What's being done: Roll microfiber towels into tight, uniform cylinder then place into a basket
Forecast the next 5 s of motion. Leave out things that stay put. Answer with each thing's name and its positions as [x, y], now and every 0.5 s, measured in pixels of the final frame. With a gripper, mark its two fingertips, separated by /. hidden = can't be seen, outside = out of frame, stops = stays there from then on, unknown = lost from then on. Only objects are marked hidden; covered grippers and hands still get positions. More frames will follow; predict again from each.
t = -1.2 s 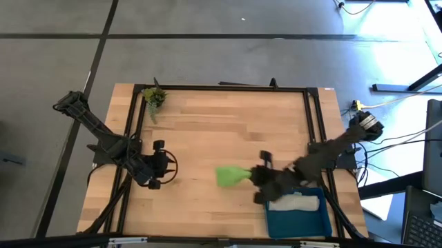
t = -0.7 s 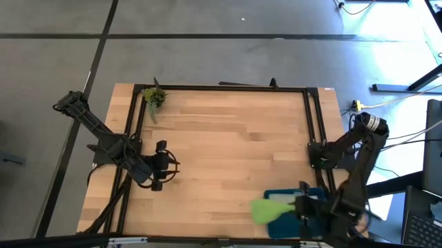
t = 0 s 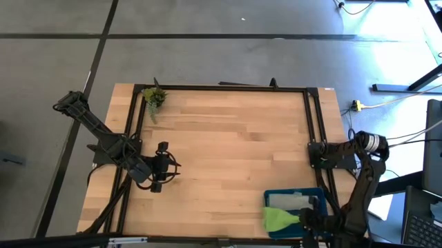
robot's left gripper: [181, 167]/[180, 173] [181, 167]/[180, 174] [181, 167]/[180, 174] [181, 167]/[180, 174] [181, 167]/[180, 174] [181, 167]/[180, 174] [183, 157]/[183, 158] [177, 146]/[177, 146] [171, 141]/[171, 141] [173, 145]/[173, 145] [174, 145]/[173, 145]
robot's right gripper: [293, 221]/[293, 219] [297, 222]/[297, 220] [297, 224]/[299, 219] [296, 226]/[300, 214] [298, 226]/[302, 214] [285, 206]/[291, 194] [277, 149]/[277, 148] [270, 159]/[270, 158] [278, 154]/[278, 154] stops

